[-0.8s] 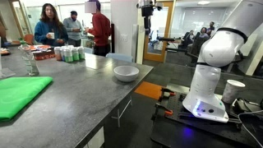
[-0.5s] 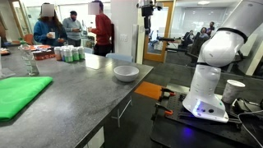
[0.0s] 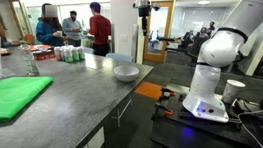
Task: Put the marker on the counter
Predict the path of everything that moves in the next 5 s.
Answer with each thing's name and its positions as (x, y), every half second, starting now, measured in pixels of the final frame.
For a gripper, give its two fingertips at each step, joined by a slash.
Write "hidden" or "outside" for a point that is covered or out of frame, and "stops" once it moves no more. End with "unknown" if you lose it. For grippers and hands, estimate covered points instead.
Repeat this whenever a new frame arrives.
marker with black cap: hidden hidden hidden hidden hidden hidden hidden hidden (125, 67) (126, 58) (127, 56)
gripper: (145, 34)/(145, 36) (131, 45)/(134, 48) (127, 56)/(134, 59) (126, 64)/(134, 66) (124, 68)/(131, 71) (123, 72)/(130, 76) (123, 74)/(127, 77) (124, 75)/(125, 76) (125, 71)/(126, 71) (126, 58)/(127, 59) (131, 54)/(132, 54)

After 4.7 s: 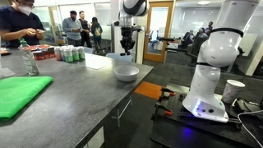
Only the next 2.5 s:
marker with black cap: (127, 54) (127, 57) (128, 60) (128, 64) stops
gripper: (126, 55)/(128, 55) (131, 55)/(132, 55) (128, 60)/(129, 61) (128, 65)/(129, 66) (126, 66)/(128, 67) (125, 58)/(130, 62)

